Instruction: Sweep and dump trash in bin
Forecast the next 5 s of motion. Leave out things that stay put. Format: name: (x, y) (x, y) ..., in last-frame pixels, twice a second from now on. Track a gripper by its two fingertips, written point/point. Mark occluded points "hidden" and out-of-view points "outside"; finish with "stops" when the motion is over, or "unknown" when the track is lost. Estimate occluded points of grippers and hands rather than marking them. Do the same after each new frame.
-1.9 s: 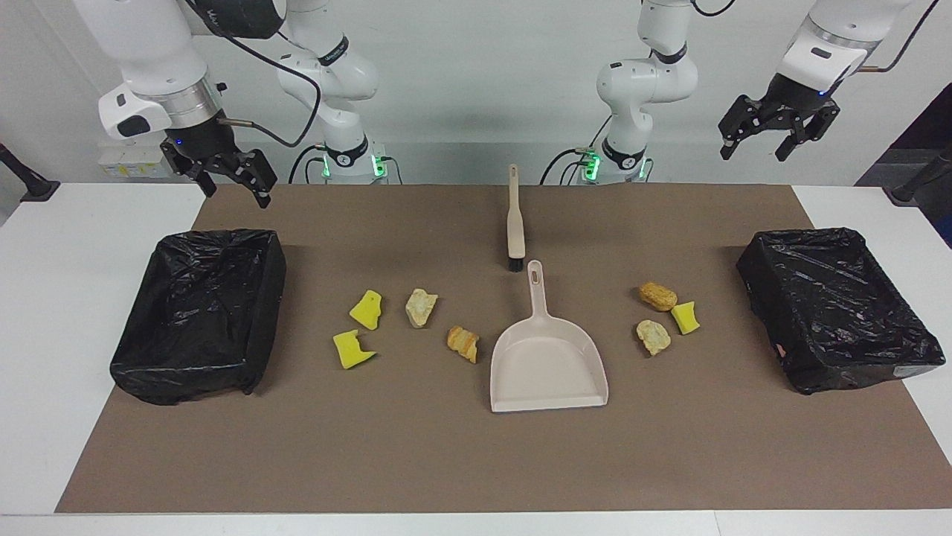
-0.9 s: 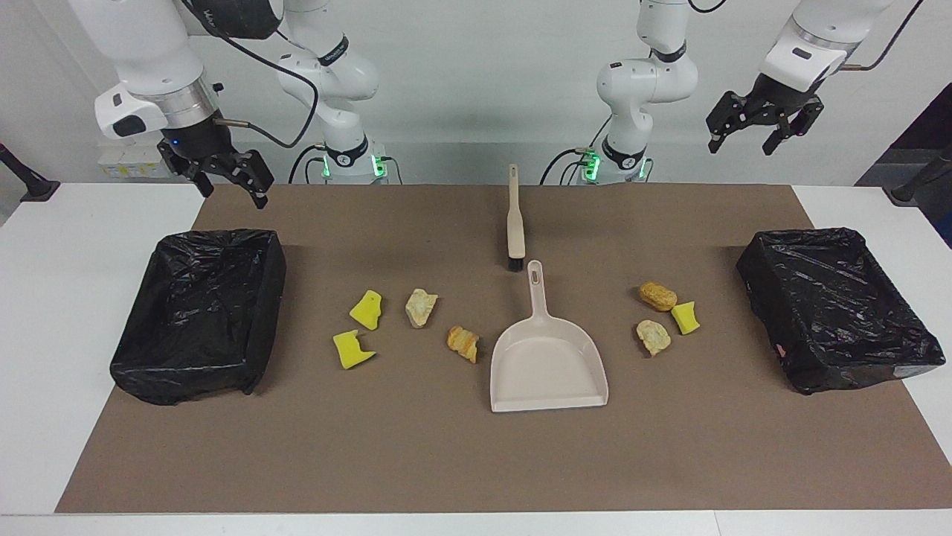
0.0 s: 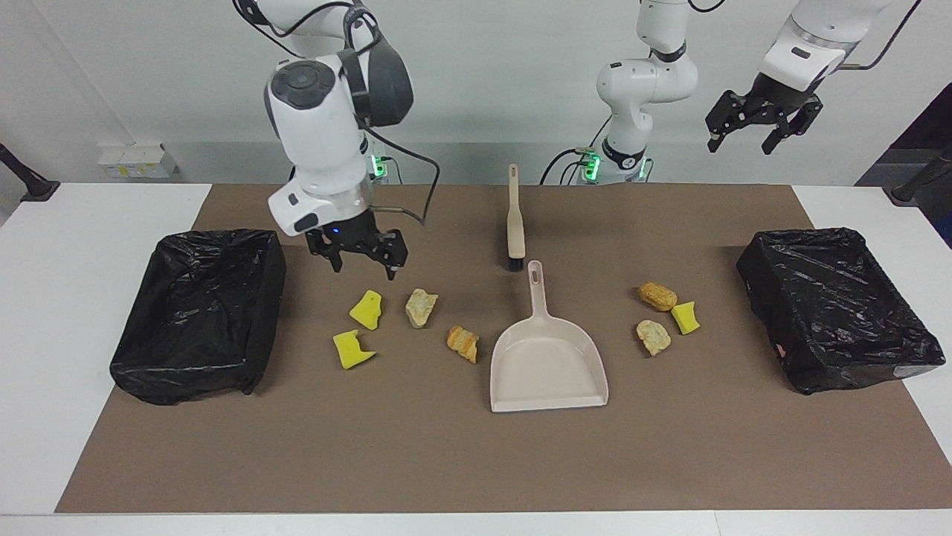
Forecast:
beige dustpan: (547, 357) (547, 357) (547, 357) (547, 357) (547, 357) (541, 357) (536, 368) (540, 373) (522, 370) (497, 361) (481, 354)
robot's left gripper: (714, 149)/(764, 150) (714, 149)/(764, 150) (714, 149)/(764, 150) (713, 149)/(763, 150) (713, 149)/(763, 150) (713, 149)/(763, 150) (700, 146)/(749, 147) (659, 138)/(706, 143) (623, 144)/(667, 150) (557, 161)/(597, 164) (509, 171)/(545, 173)
robot's right gripper: (335, 267)/(384, 274) (425, 312)/(472, 319) (479, 306)/(524, 312) (514, 305)/(556, 308) (519, 307)/(556, 309) (530, 307)/(545, 308) (523, 313)/(538, 313) (502, 325)/(515, 320) (471, 338)/(480, 328) (446, 345)/(450, 332) (422, 350)/(424, 337)

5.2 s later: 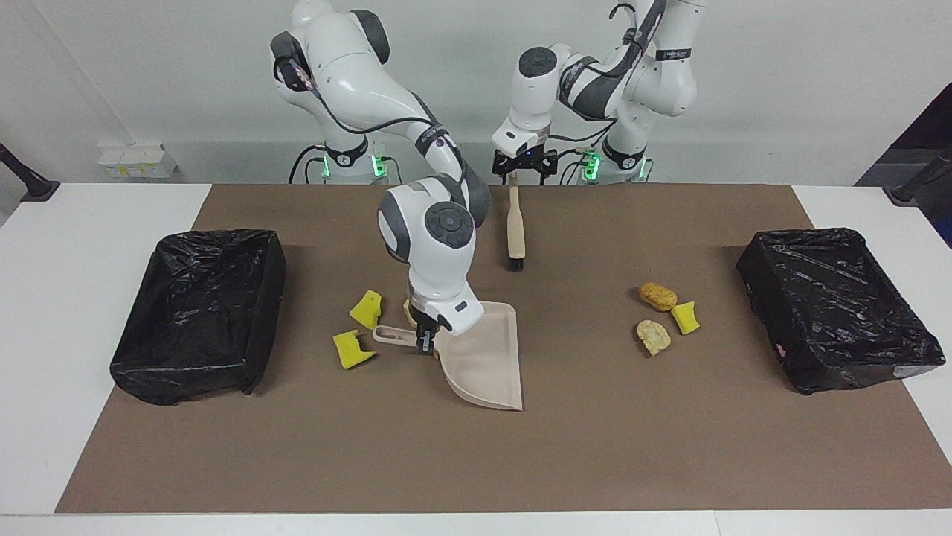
beige dustpan: (474, 351) (486, 343) (491, 340) (495, 338) (498, 334) stops
beige hand brush with black bristles: (515, 225) (515, 225) (516, 226) (518, 227) (552, 229) (646, 236) (731, 253) (725, 271) (674, 282) (611, 289) (556, 289)
brown oval bread piece: (657, 296) (657, 296) (657, 296) (657, 296) (657, 296) (657, 296) (657, 296) (657, 296) (644, 296) (591, 303) (531, 317)
yellow sponge piece: (686, 317) (686, 317) (686, 317) (686, 317) (686, 317) (686, 317) (686, 317) (685, 317) (666, 321) (612, 337) (569, 357)
pale bread slice: (653, 337) (653, 337) (653, 337) (653, 337) (653, 337) (653, 337) (653, 337) (653, 337) (643, 342) (617, 350) (599, 348)
robot's left gripper: (503, 183)/(538, 183) (498, 191)/(532, 191) (499, 190)/(528, 190) (510, 193)/(520, 193) (532, 193)/(542, 193) (640, 187)/(651, 187) (719, 205)/(731, 204) (704, 236)/(714, 234) (652, 241)/(662, 239) (593, 251)/(602, 250) (534, 249)/(544, 249)
robot's right gripper: (421, 350)/(422, 337) (436, 344)/(435, 331) (439, 343)/(439, 330) (442, 339)/(442, 326) (443, 336)/(443, 323) (450, 332)/(450, 319) stops

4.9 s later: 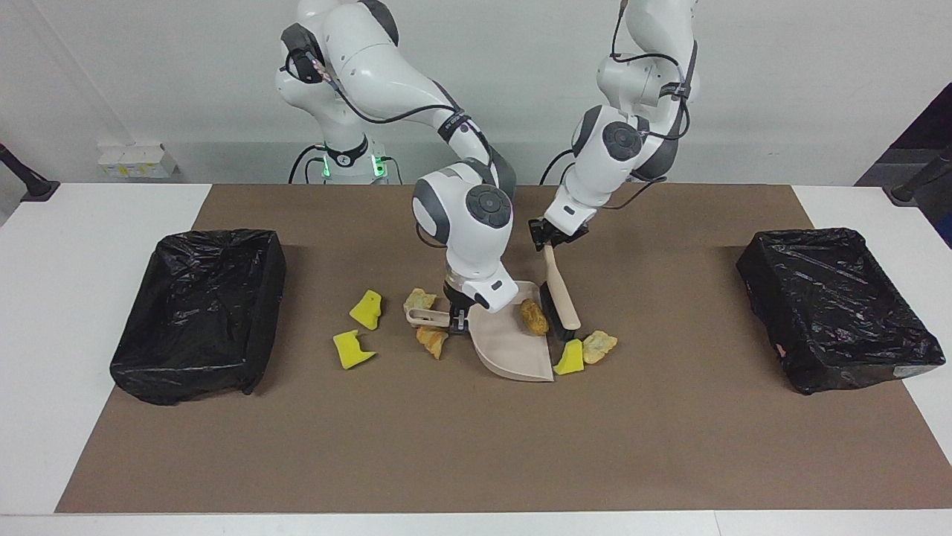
beige dustpan: (504, 331) (504, 331) (504, 331) (504, 331) (504, 331) (504, 331) (496, 331) (450, 321) (361, 289) (256, 266) (196, 264)
beige hand brush with black bristles: (558, 289) (559, 290) (614, 285) (642, 319) (597, 324) (549, 303) (568, 285) (591, 253) (558, 234) (534, 228) (525, 230)
brown oval bread piece: (533, 317) (522, 318) (518, 320) (516, 320) (516, 320) (494, 309) (487, 308) (444, 295) (359, 262) (259, 239) (199, 236)
yellow sponge piece: (570, 357) (560, 350) (552, 337) (552, 337) (549, 336) (497, 329) (494, 327) (450, 317) (362, 285) (256, 263) (194, 260)
pale bread slice: (598, 347) (605, 354) (604, 352) (603, 351) (572, 353) (511, 352) (496, 353) (448, 344) (354, 313) (243, 288) (180, 283)
robot's left gripper: (539, 250)/(549, 250) (531, 241)/(541, 241) (600, 234)/(611, 234) (633, 272)/(644, 273) (589, 278)/(600, 279) (535, 254)/(545, 256) (557, 248)/(568, 250) (590, 197)/(601, 197) (547, 189)/(558, 189) (520, 189)/(530, 189) (512, 193)/(522, 192)
robot's right gripper: (453, 330)/(453, 318) (453, 330)/(454, 317) (453, 330)/(454, 317) (453, 330)/(453, 317) (453, 330)/(453, 317) (452, 330)/(453, 317) (449, 334)/(450, 322) (402, 321)/(405, 307) (302, 284)/(308, 271) (179, 260)/(187, 246) (122, 250)/(131, 237)

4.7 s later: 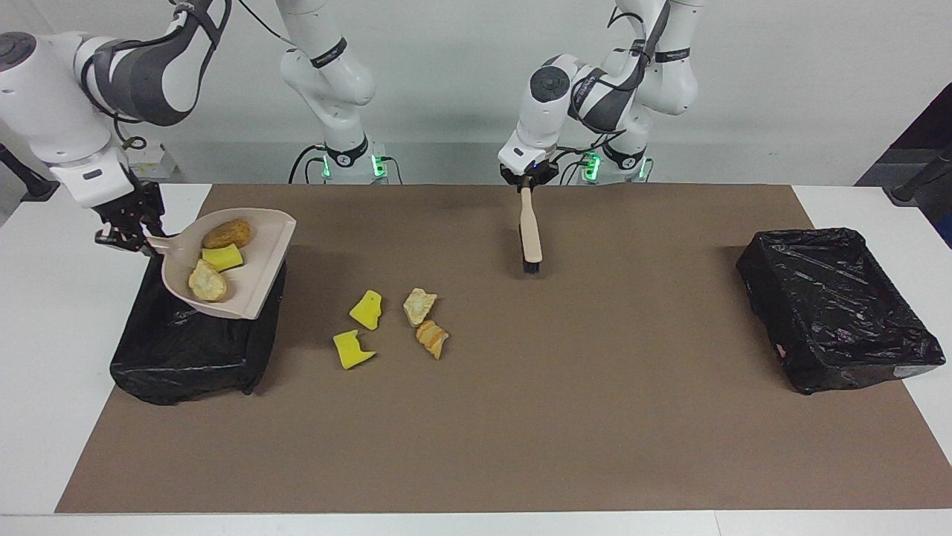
beige dustpan: (222, 261) (184, 265) (165, 273) (151, 276) (143, 282) (199, 299) (271, 320) (393, 349) (486, 368) (519, 371) (531, 369)
brown oval bread piece: (226, 234) (187, 237) (192, 251) (244, 277) (248, 278) hidden hidden (248, 278) stops
yellow sponge piece: (222, 258) (181, 260) (188, 270) (223, 293) (219, 286) hidden hidden (219, 286) stops
pale bread slice: (207, 281) (168, 284) (180, 298) (242, 316) (242, 316) hidden hidden (242, 316) stops
robot's left gripper: (518, 191)/(527, 191) (511, 195)/(521, 195) (507, 198)/(525, 197) (509, 208)/(544, 204) (580, 229)/(616, 224) (667, 226)/(708, 225) (715, 205)/(761, 202) (738, 181)/(788, 179) (730, 187)/(780, 186) stops
robot's right gripper: (152, 254)/(161, 241) (110, 251)/(119, 239) (91, 254)/(100, 240) (77, 251)/(86, 238) (70, 254)/(77, 240) (94, 258)/(103, 245) (210, 280)/(224, 271) (353, 295)/(368, 289) (463, 310)/(479, 308) (507, 314)/(522, 314) (521, 315)/(535, 315)

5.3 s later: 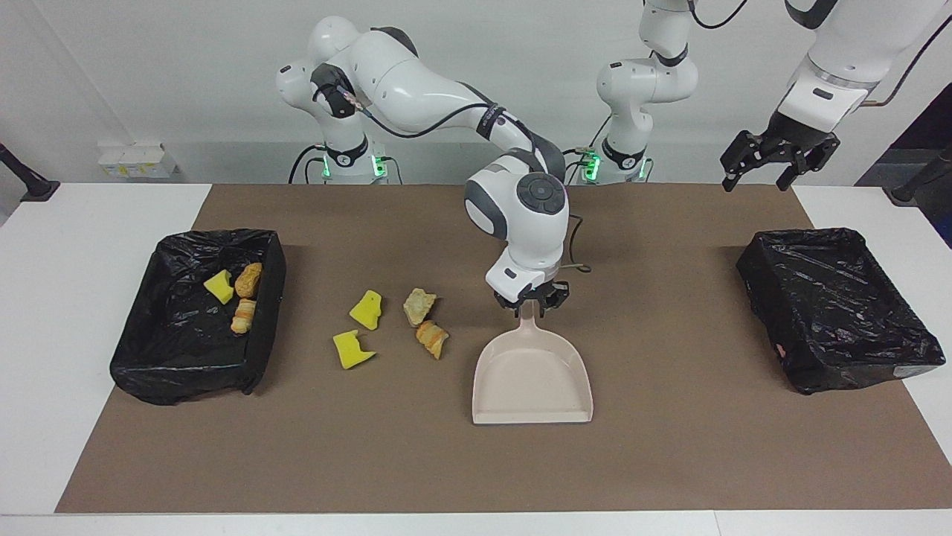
beige hand brush with black bristles: hidden hidden (518, 234) (518, 234) (517, 234) (517, 233) (516, 232) (516, 232) (469, 234) (393, 259) (334, 283)
robot's right gripper: (517, 315)/(540, 315) (501, 299)/(548, 299) (501, 226)/(545, 225) (490, 189)/(526, 191) (485, 200)/(519, 202) (494, 196)/(522, 197) (507, 196)/(516, 196) (512, 196)/(522, 196) (479, 189)/(490, 190) (412, 216)/(422, 220) (352, 238)/(362, 242)

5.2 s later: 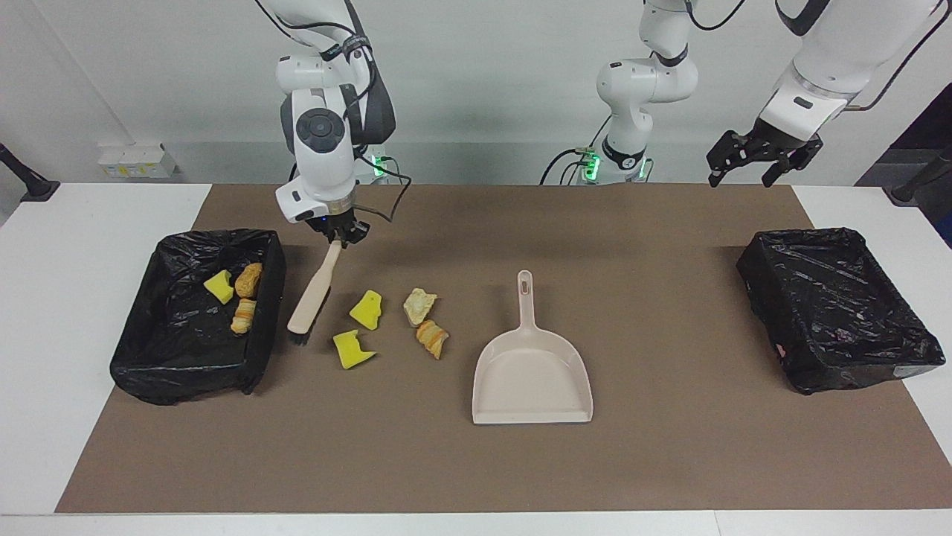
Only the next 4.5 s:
beige dustpan: (531, 371) (531, 371) (531, 371) (531, 371) (531, 371) (532, 371) (537, 374) (596, 353) (622, 321) (597, 301)
beige hand brush with black bristles: (315, 290) (325, 302) (359, 301) (350, 290) (347, 290) (349, 308) (362, 307) (375, 303) (381, 304) (388, 305)
yellow sponge piece: (366, 310) (371, 309) (386, 306) stops
yellow L-shaped sponge piece: (353, 350) (357, 351) (374, 355) (382, 356) (382, 356) (382, 356) (382, 356) (384, 355) stops
robot's left gripper: (715, 183)/(765, 183) (715, 183)/(765, 182) (655, 223)/(703, 222) (542, 277)/(585, 276) (509, 290)/(550, 290) (517, 296)/(544, 296) (533, 300)/(548, 301) (613, 279)/(629, 284) (697, 258)/(708, 269) (666, 260)/(674, 271)
robot's right gripper: (335, 242)/(346, 246) (335, 257)/(346, 260) (375, 256)/(386, 258) (359, 235)/(370, 237) (352, 237)/(364, 238) (345, 260)/(357, 259) (353, 259)/(365, 259) (380, 253)/(391, 253) (381, 255)/(392, 255) (389, 255)/(400, 255)

